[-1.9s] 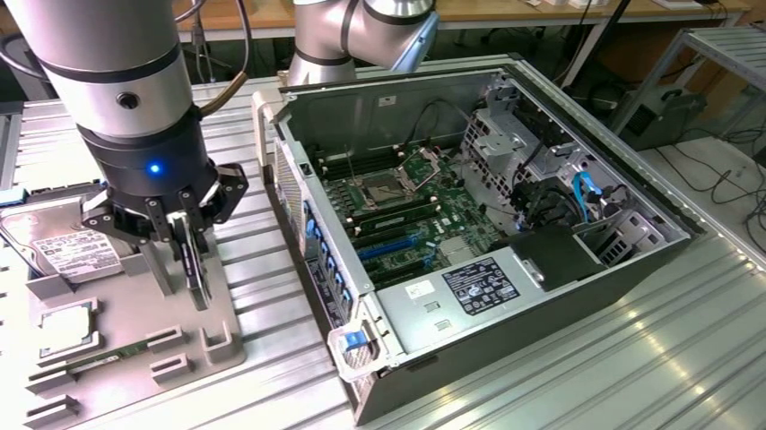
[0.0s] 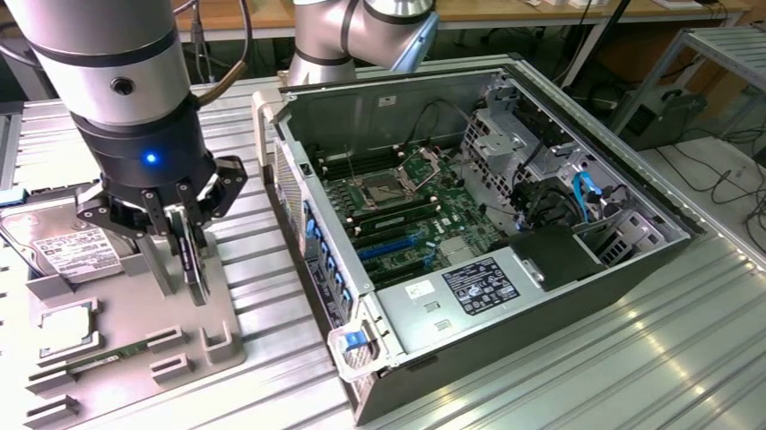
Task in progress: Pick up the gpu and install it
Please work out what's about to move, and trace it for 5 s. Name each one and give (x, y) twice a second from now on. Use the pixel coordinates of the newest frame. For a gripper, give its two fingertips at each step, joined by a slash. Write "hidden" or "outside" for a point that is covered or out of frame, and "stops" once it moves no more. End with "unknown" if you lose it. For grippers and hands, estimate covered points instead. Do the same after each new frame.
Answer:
black graphics card: (190, 256) (190, 255) (190, 253) (189, 253) (189, 253) (189, 252) (189, 251) (188, 248) (186, 244) (185, 241) (183, 236)
gripper: (199, 242)/(181, 248) (199, 242)/(181, 247) (199, 241)/(180, 246) (198, 240)/(180, 245) (198, 239)/(180, 244) (198, 239)/(179, 244) (198, 239)/(179, 244) (197, 236)/(178, 241) (196, 232)/(176, 237) (194, 228)/(175, 233) (193, 224)/(173, 230)

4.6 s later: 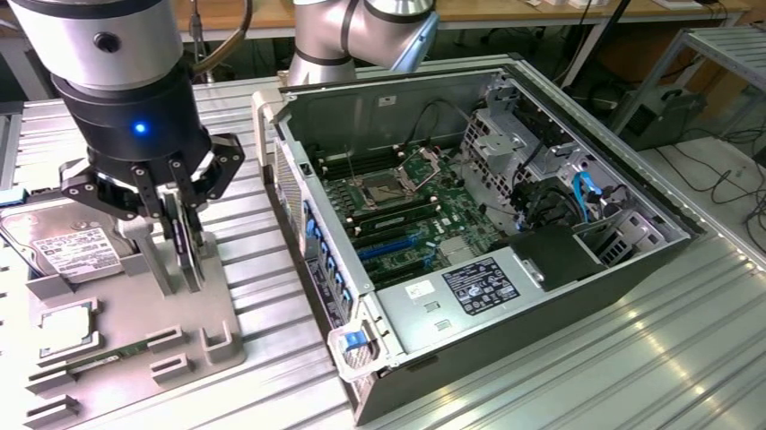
black graphics card: (184, 240) (183, 236) (181, 231) (180, 226) (179, 222) (176, 215) (173, 207) (170, 199) (169, 196) (168, 192) (166, 189)
gripper: (194, 227)/(175, 233) (193, 223)/(173, 229) (191, 219)/(171, 224) (190, 214)/(169, 219) (188, 209)/(167, 214) (187, 206)/(166, 211) (185, 201)/(164, 206) (182, 192)/(160, 197) (180, 186)/(158, 191) stops

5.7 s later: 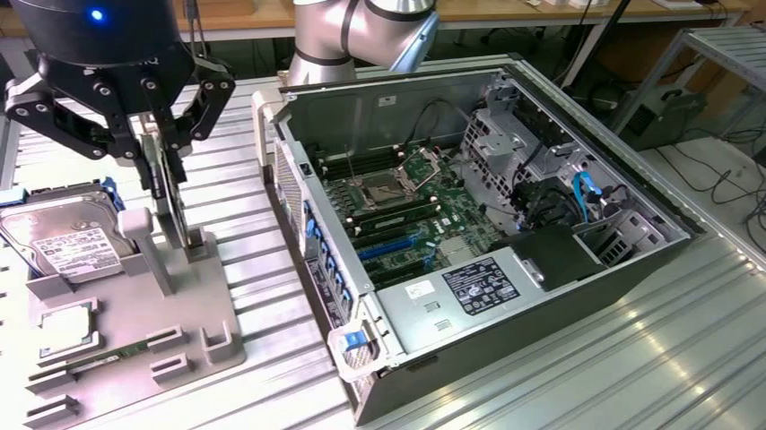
black graphics card: (164, 184) (163, 182) (163, 179) (161, 177) (160, 174) (159, 172) (159, 170) (158, 168) (157, 166) (156, 162) (154, 158)
gripper: (177, 177)/(154, 182) (176, 175)/(153, 180) (176, 173)/(152, 178) (175, 170)/(151, 175) (174, 169)/(151, 174) (173, 166)/(150, 171) (173, 165)/(149, 170) (172, 164)/(148, 168) (172, 161)/(148, 166) stops

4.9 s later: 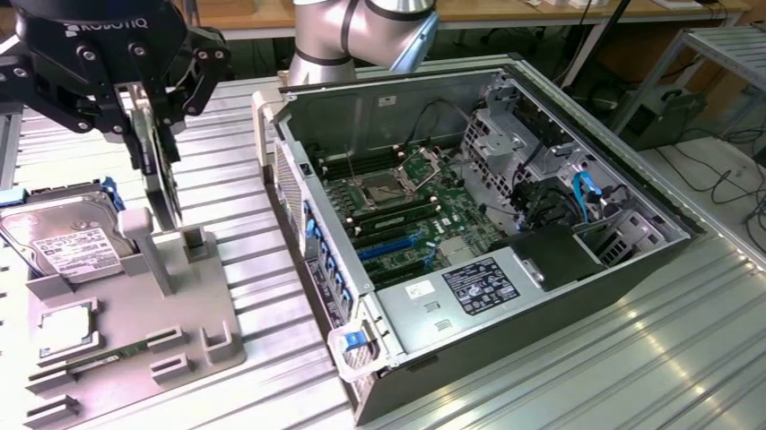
black graphics card: (154, 159) (153, 155) (152, 152) (151, 149) (152, 149) (154, 149) (156, 148) (159, 148) (162, 147) (165, 147) (170, 146)
gripper: (170, 157)/(146, 162) (169, 153)/(144, 158) (168, 150)/(143, 155) (166, 147)/(141, 151) (168, 147)/(143, 151) (170, 146)/(145, 151) (172, 146)/(147, 151) (173, 146)/(148, 150) (175, 145)/(151, 150) (179, 145)/(154, 149) (182, 144)/(157, 149)

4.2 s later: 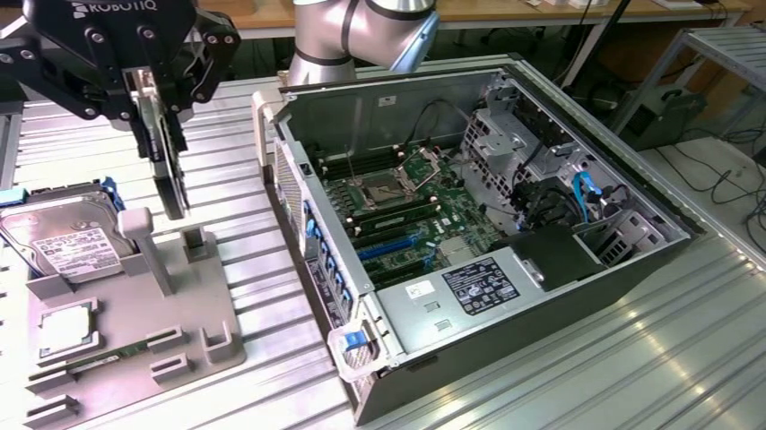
black graphics card: (163, 147) (167, 146) (171, 146) (176, 145) (179, 144) (182, 143) (186, 143) (188, 143) (190, 142) stops
gripper: (176, 145)/(152, 150) (180, 145)/(155, 149) (183, 144)/(159, 149) (187, 143)/(163, 148) (192, 143)/(168, 147) (194, 142)/(170, 147) (197, 142)/(174, 146) (200, 141)/(177, 146) (202, 141)/(179, 145) stops

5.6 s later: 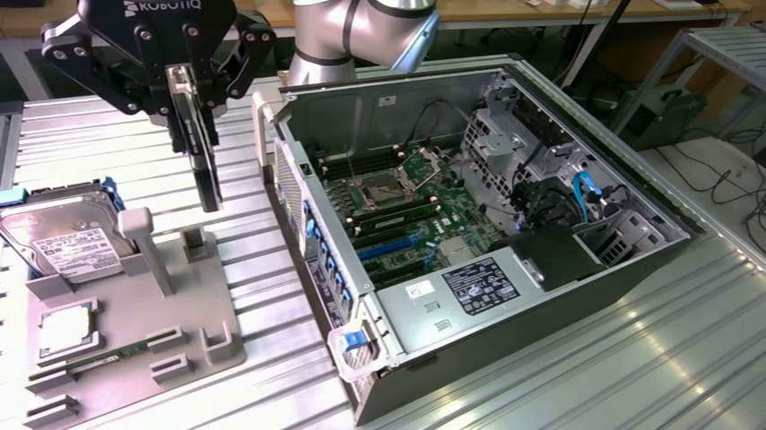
black graphics card: (197, 141) (209, 140) (220, 138) (231, 137) (242, 135) (248, 135) (258, 133) (266, 132) (273, 131) (281, 130) (288, 129)
gripper: (209, 140)/(185, 144) (214, 139)/(191, 144) (225, 138)/(202, 142) (233, 136)/(211, 140) (247, 134)/(225, 138) (254, 133)/(233, 137) (262, 132)/(241, 136) (268, 131)/(247, 134) (275, 129)/(255, 133) (283, 128)/(263, 132) (290, 127)/(270, 131)

